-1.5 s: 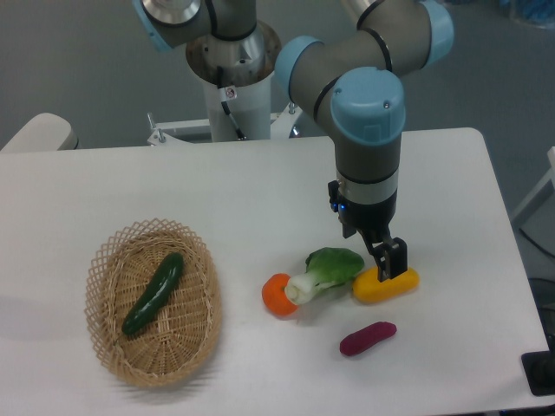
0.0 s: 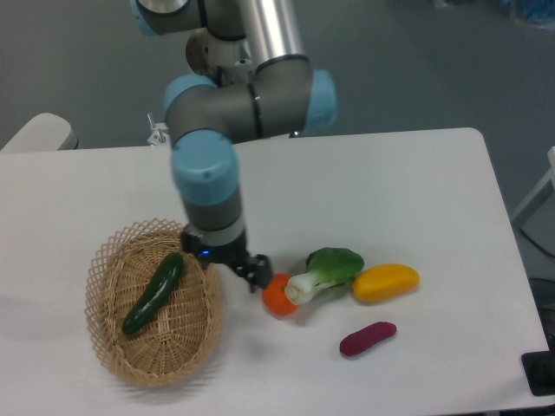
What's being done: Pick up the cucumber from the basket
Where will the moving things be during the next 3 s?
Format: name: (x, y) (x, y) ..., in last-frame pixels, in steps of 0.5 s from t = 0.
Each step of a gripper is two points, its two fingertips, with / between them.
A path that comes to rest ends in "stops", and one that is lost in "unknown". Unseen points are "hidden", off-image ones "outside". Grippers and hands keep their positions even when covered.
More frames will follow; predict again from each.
dark green cucumber: (154, 294) (154, 294) (154, 294) (154, 294) (154, 295) (175, 299) (258, 290)
gripper: (254, 288)/(209, 267) (195, 295)/(151, 277) (180, 296)/(138, 276) (178, 303)/(139, 284) (163, 300)/(154, 294) (171, 306)/(163, 301) (264, 298)/(255, 291)

